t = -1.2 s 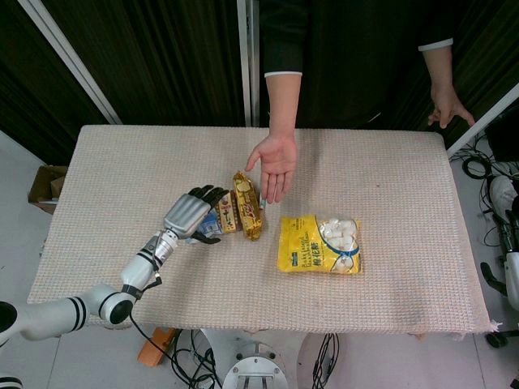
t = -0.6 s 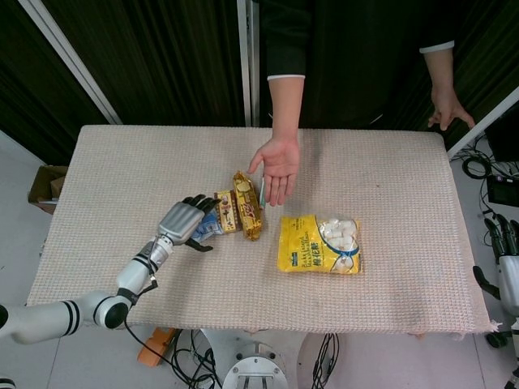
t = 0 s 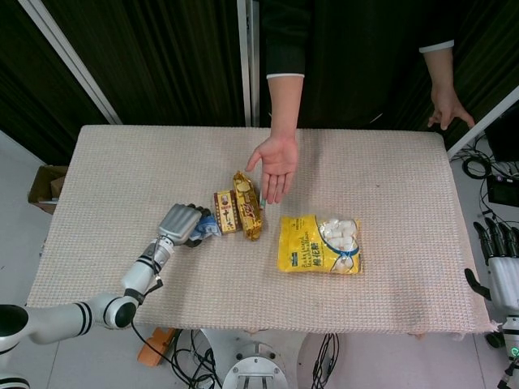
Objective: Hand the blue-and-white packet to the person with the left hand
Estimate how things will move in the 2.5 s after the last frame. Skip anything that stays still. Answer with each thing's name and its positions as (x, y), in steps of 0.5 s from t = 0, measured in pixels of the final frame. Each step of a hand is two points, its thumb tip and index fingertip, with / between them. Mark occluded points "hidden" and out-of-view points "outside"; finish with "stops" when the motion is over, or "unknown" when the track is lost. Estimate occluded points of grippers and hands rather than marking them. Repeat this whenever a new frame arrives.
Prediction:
blue-and-white packet: (202, 227) (179, 215) (216, 180) (253, 168) (259, 162) (262, 159)
left robot hand: (200, 241)/(209, 213) (177, 224)/(182, 199) (213, 189)/(219, 162) (248, 177)/(256, 150) (251, 175)/(261, 132) (205, 195)/(211, 137)
human hand on the left: (247, 170)/(264, 199) (242, 169)/(259, 199) (238, 168)/(252, 198) (235, 164)/(246, 193) (234, 162)/(244, 189) (237, 164)/(251, 189)

